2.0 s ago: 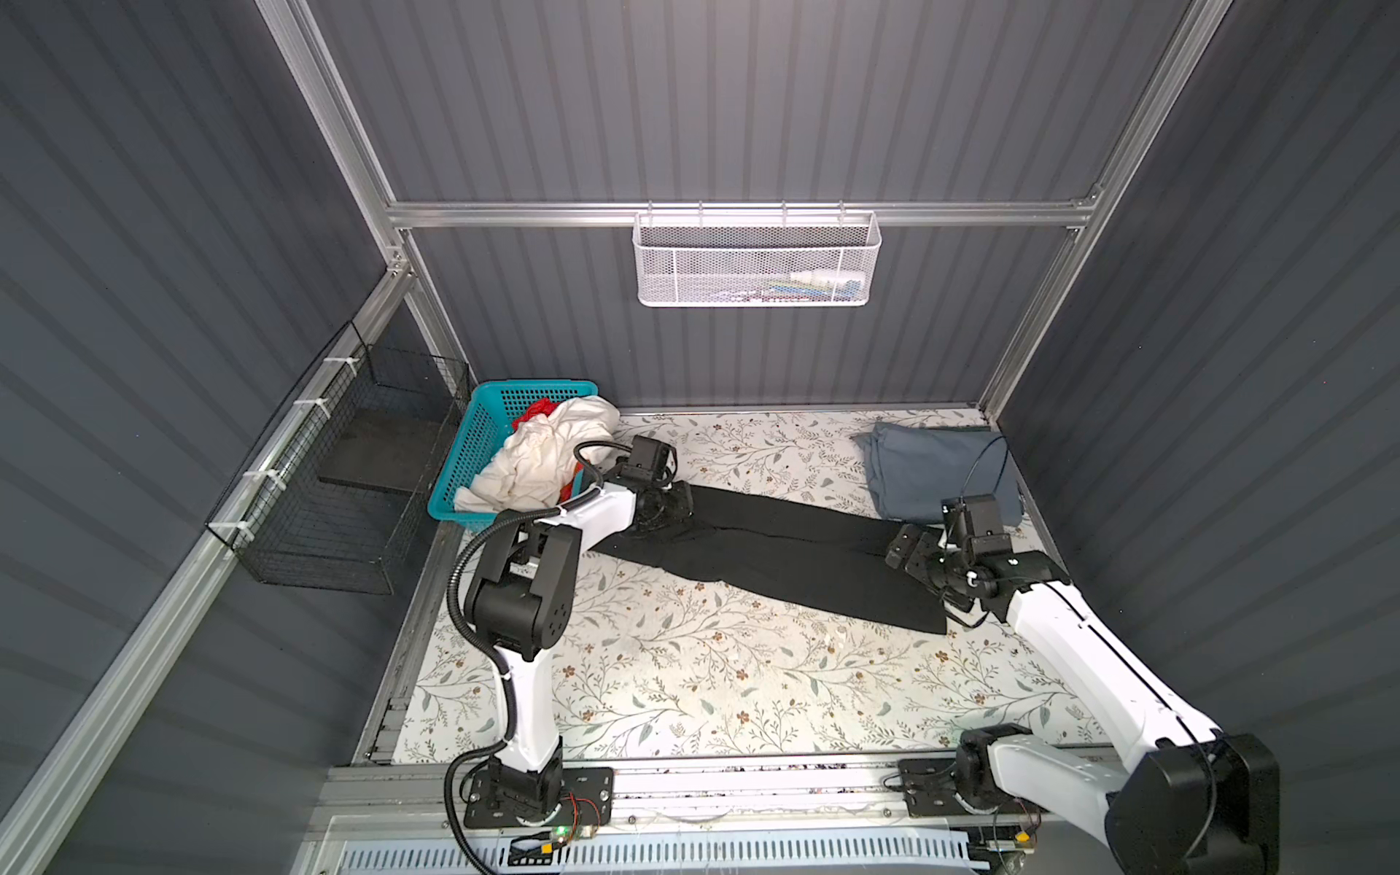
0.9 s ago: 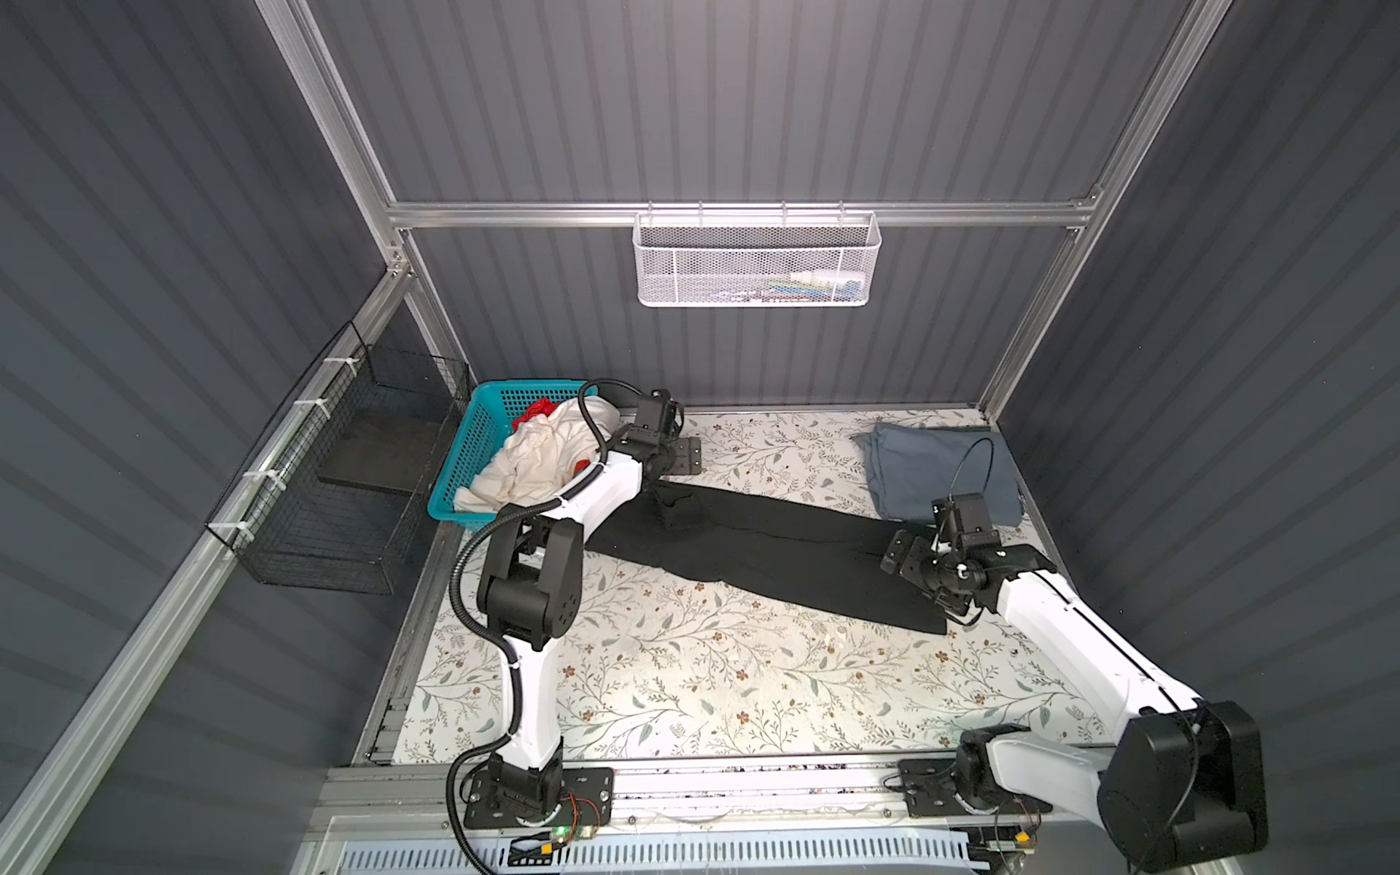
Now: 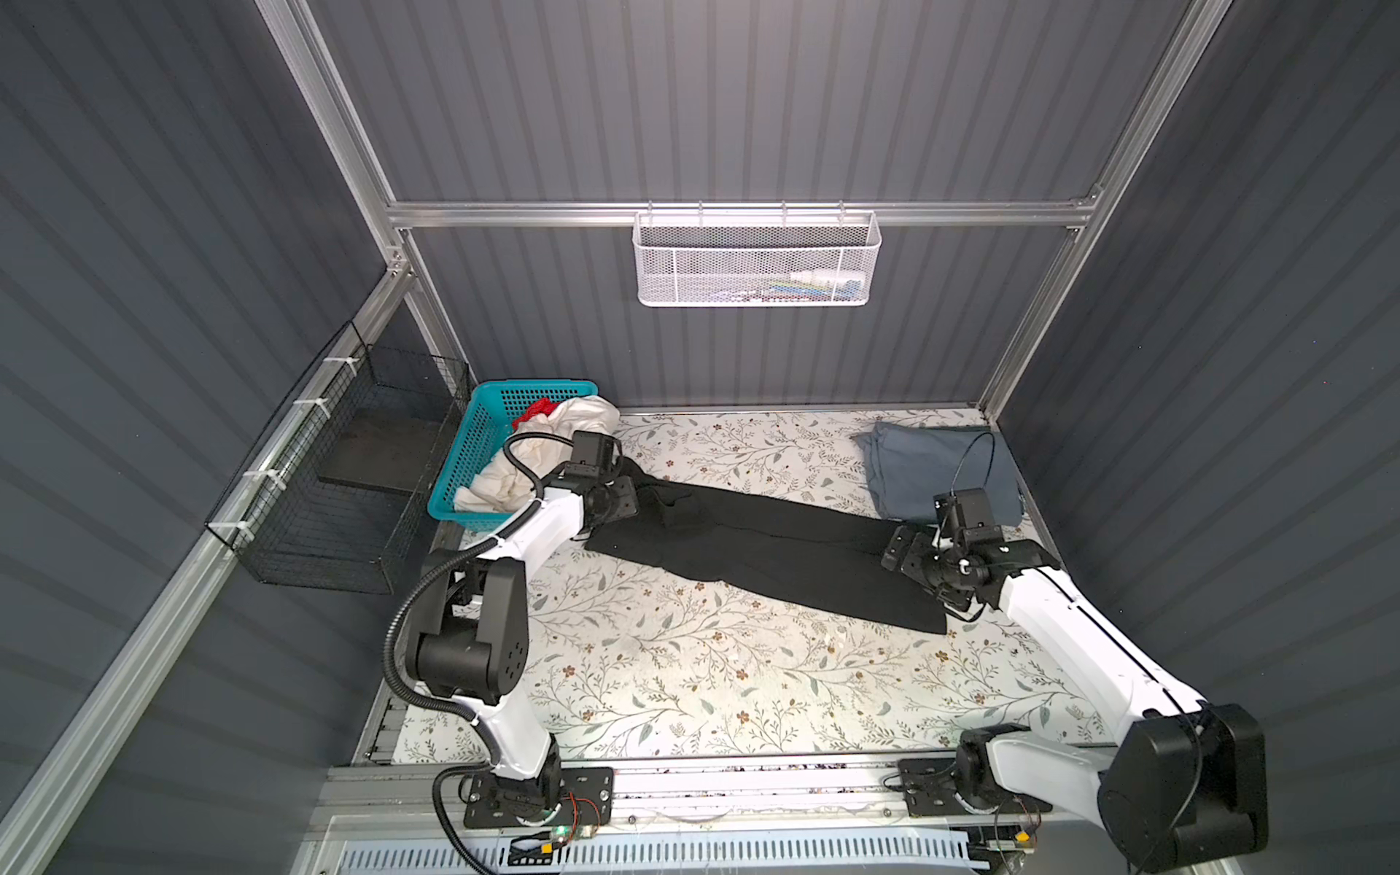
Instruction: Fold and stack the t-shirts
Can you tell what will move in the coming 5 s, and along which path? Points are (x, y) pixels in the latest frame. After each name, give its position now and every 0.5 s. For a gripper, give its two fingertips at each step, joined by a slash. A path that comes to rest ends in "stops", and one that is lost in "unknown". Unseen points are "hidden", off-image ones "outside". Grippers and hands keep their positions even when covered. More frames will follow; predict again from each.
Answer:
robot's left gripper: (607, 509)/(634, 501) (628, 503)/(649, 497) (644, 492)/(645, 491) (638, 475)/(639, 475) (626, 485)/(632, 484) (646, 461)/(671, 457) (704, 481)/(727, 481) (695, 485)/(718, 486) (696, 494)/(715, 496) (698, 497)/(708, 498) (702, 499)/(702, 499)

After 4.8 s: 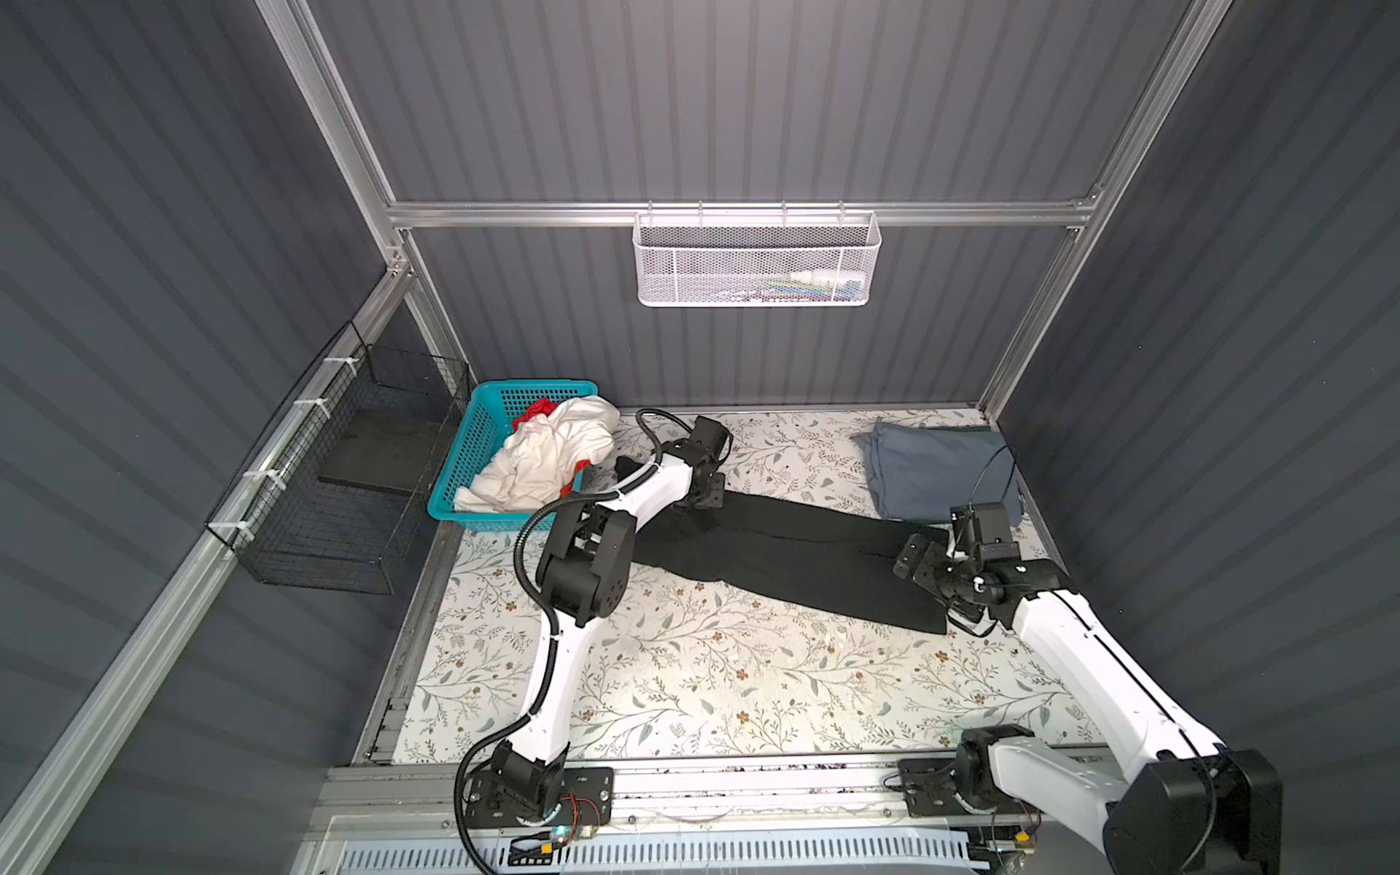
black t-shirt: (772, 545) (772, 545) (772, 545) (772, 545) (772, 545) (777, 547) (784, 544) (794, 542) (794, 554) (785, 568) (771, 579)
robot's left gripper: (701, 499)/(704, 499) (702, 499)/(702, 499) (709, 486)/(709, 486) (700, 475)/(724, 476) (657, 465)/(705, 467) (635, 510)/(664, 508) (643, 517)/(668, 515) (665, 477)/(689, 476) (678, 454)/(703, 457) (693, 442)/(718, 446) (707, 434)/(733, 438)
robot's right gripper: (897, 560)/(946, 592) (897, 560)/(946, 592) (897, 564)/(946, 596) (897, 565)/(947, 597) (878, 569)/(928, 596) (855, 562)/(866, 566) (855, 573)/(865, 576) (849, 589)/(854, 590) (818, 606)/(819, 607) (790, 627)/(791, 627) (760, 644)/(761, 644)

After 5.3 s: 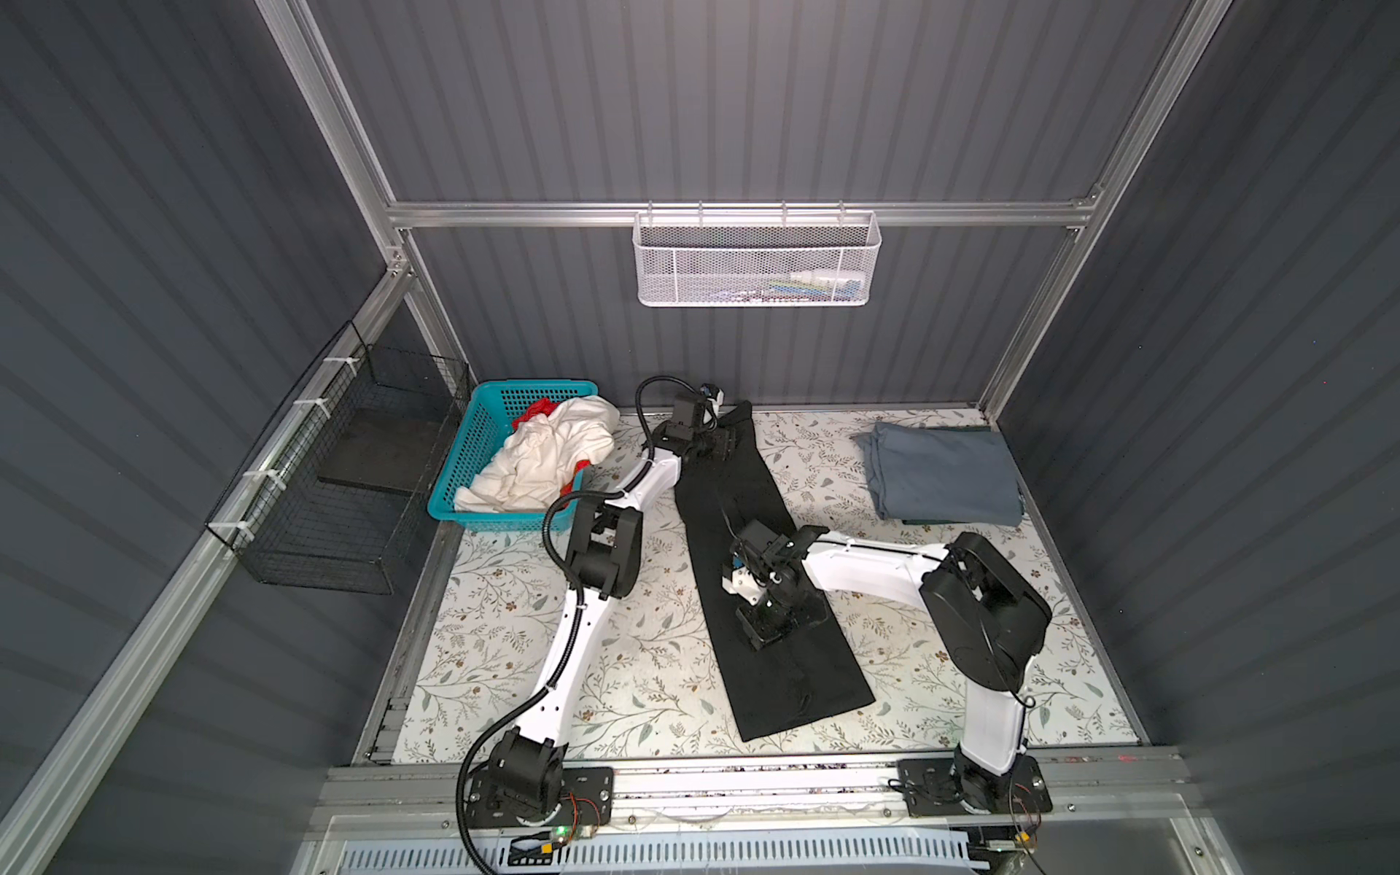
robot's left gripper: (712, 433)/(738, 437) (718, 432)/(747, 437) (725, 432)/(755, 439) (720, 432)/(754, 441) (719, 376)/(757, 390) (708, 347)/(750, 364) (672, 380)/(720, 392) (635, 459)/(687, 460) (654, 560)/(695, 560) (652, 612)/(685, 608) (667, 649)/(697, 645)
robot's right gripper: (751, 649)/(752, 649) (738, 652)/(739, 651) (723, 651)/(724, 650) (702, 655)/(731, 640) (706, 648)/(737, 630) (728, 649)/(763, 627) (741, 645)/(786, 619) (796, 636)/(836, 627) (833, 658)/(863, 659) (838, 670)/(861, 673) (834, 681)/(854, 683)

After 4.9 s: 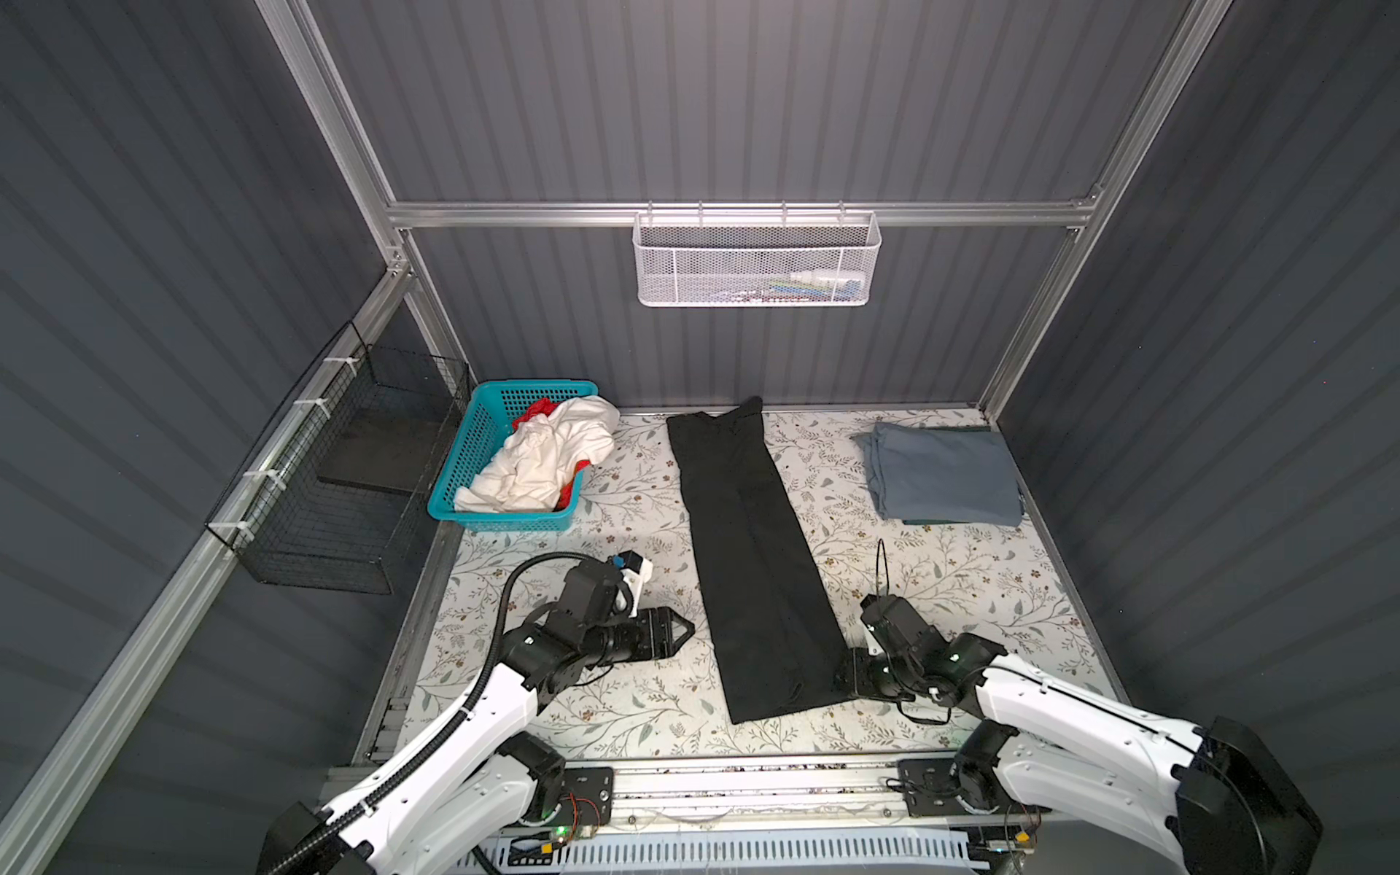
black t-shirt: (759, 569) (758, 569) (749, 571) (742, 572) (739, 573) (740, 569) (741, 559) (742, 549) (740, 531) (738, 517) (736, 510)
robot's left gripper: (663, 635)/(694, 631) (675, 682)/(706, 680) (681, 698)/(711, 698) (680, 706)/(706, 706) (684, 709)/(705, 710) (698, 704)/(707, 705) (712, 690)/(713, 691) (708, 643)/(709, 643) (710, 587)/(711, 586) (699, 554)/(700, 554) (694, 537)/(694, 536)
robot's right gripper: (834, 679)/(855, 682) (835, 684)/(846, 685) (823, 697)/(825, 697) (801, 712)/(803, 711) (797, 710)/(799, 710) (798, 706)/(799, 706) (793, 689)/(794, 689) (797, 654)/(798, 654) (807, 594)/(808, 594) (792, 554)/(793, 554) (784, 537)/(786, 538)

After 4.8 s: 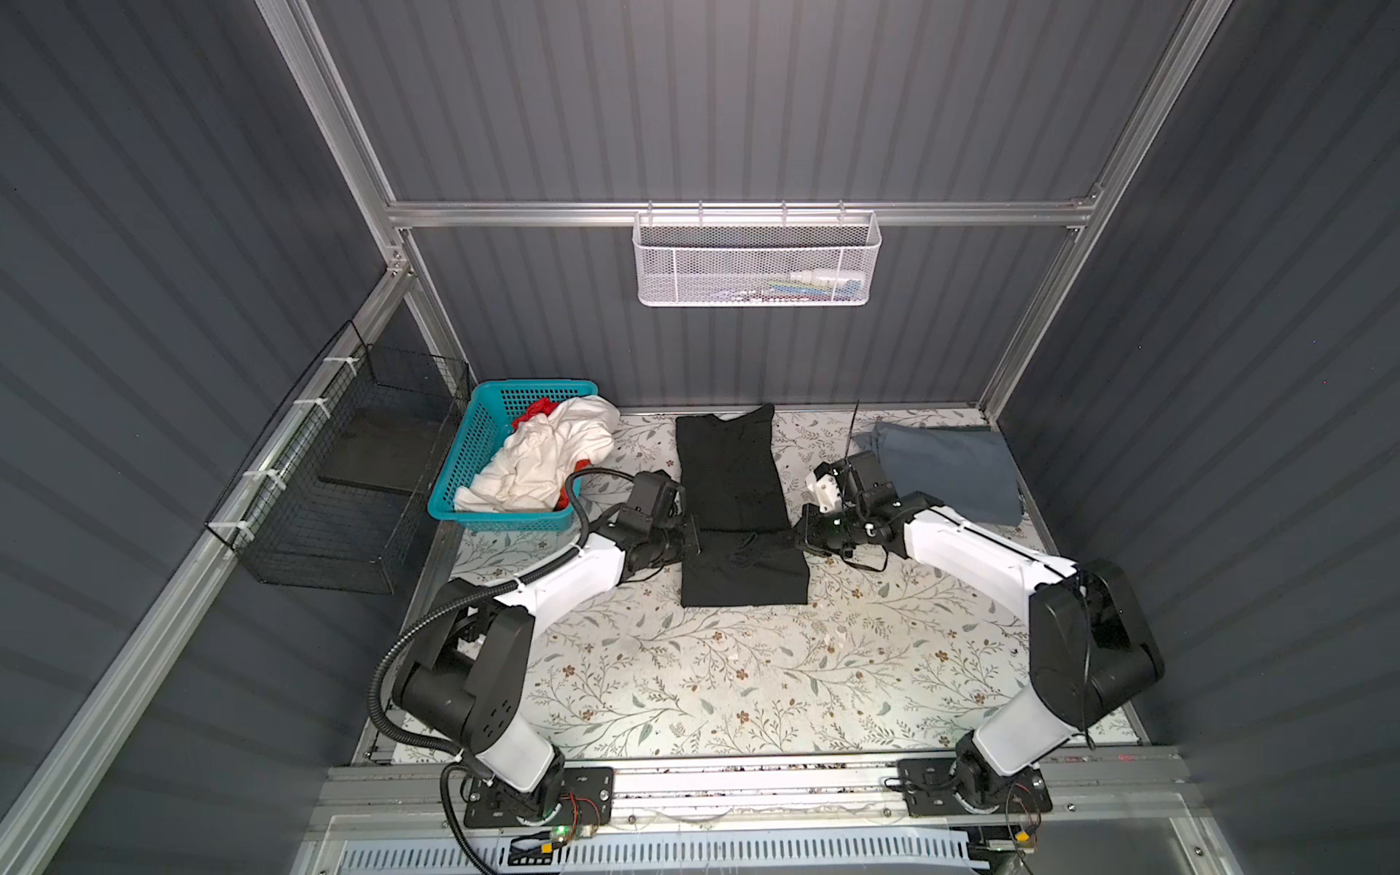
robot's left gripper: (697, 541)/(697, 540) (692, 530)/(692, 530) (688, 528)/(689, 528) (688, 526)/(688, 526) (685, 514)/(695, 512) (645, 511)/(691, 506) (642, 529)/(689, 525) (658, 532)/(702, 528) (707, 525)/(748, 526) (727, 528)/(767, 530) (718, 501)/(761, 510)
robot's right gripper: (785, 541)/(786, 541) (778, 524)/(780, 525) (776, 517)/(777, 517) (775, 515)/(776, 515) (769, 506)/(793, 519) (790, 516)/(820, 527) (816, 560)/(856, 570) (824, 560)/(866, 568) (823, 557)/(864, 567) (827, 559)/(869, 569) (829, 567)/(870, 579)

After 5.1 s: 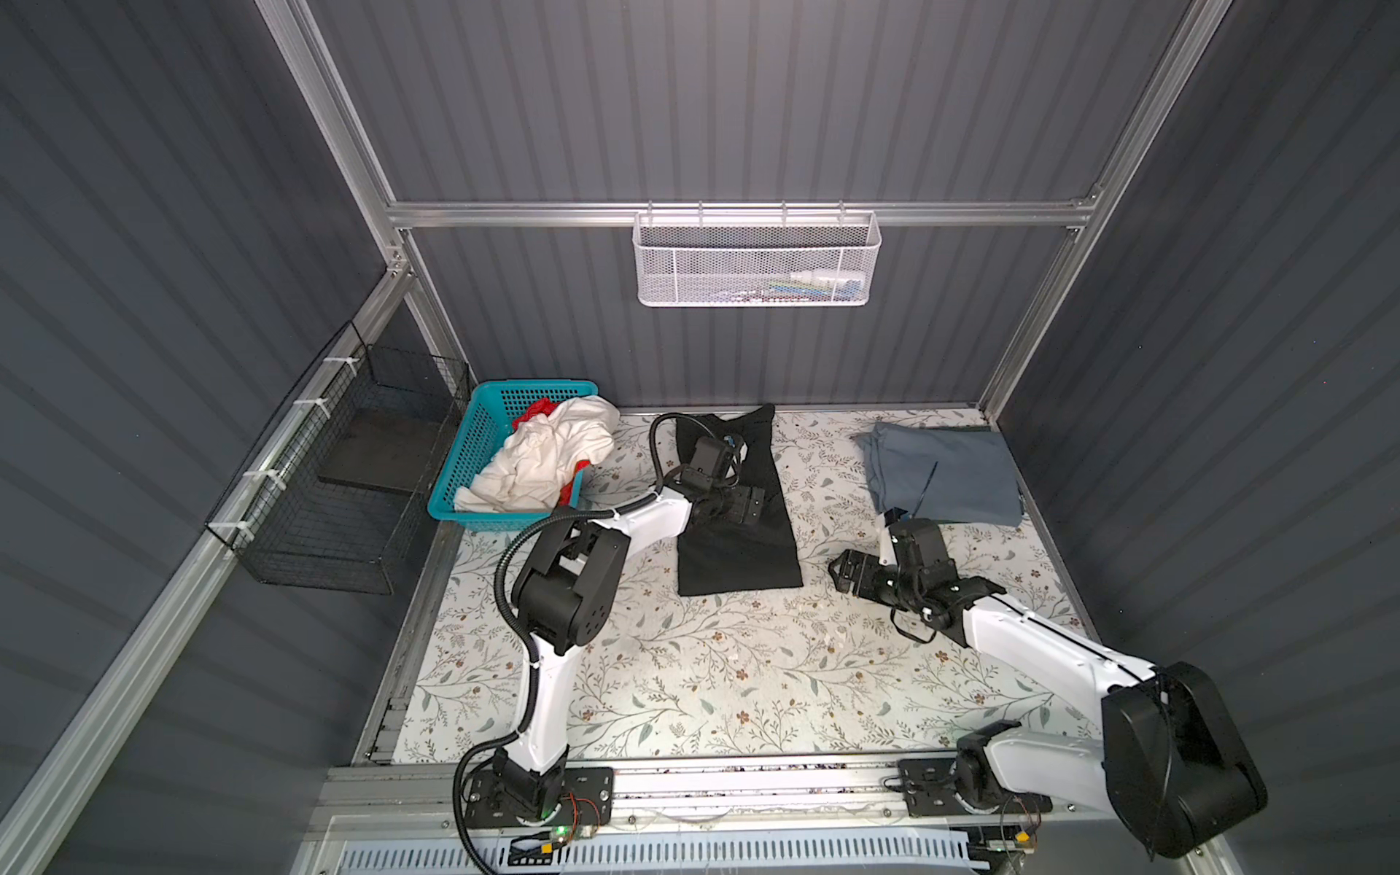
robot's left gripper: (717, 492)/(760, 502) (691, 457)/(735, 466) (653, 459)/(705, 461) (635, 516)/(685, 511) (655, 567)/(694, 558) (665, 588)/(696, 577) (669, 597)/(697, 585) (674, 604)/(698, 592) (676, 594)/(694, 584) (692, 581)/(697, 578) (692, 584)/(693, 584)
robot's right gripper: (829, 568)/(870, 580) (829, 572)/(869, 586) (819, 581)/(858, 597) (804, 577)/(836, 592) (795, 577)/(818, 590) (788, 576)/(807, 588) (787, 575)/(802, 585) (787, 575)/(801, 584) stops

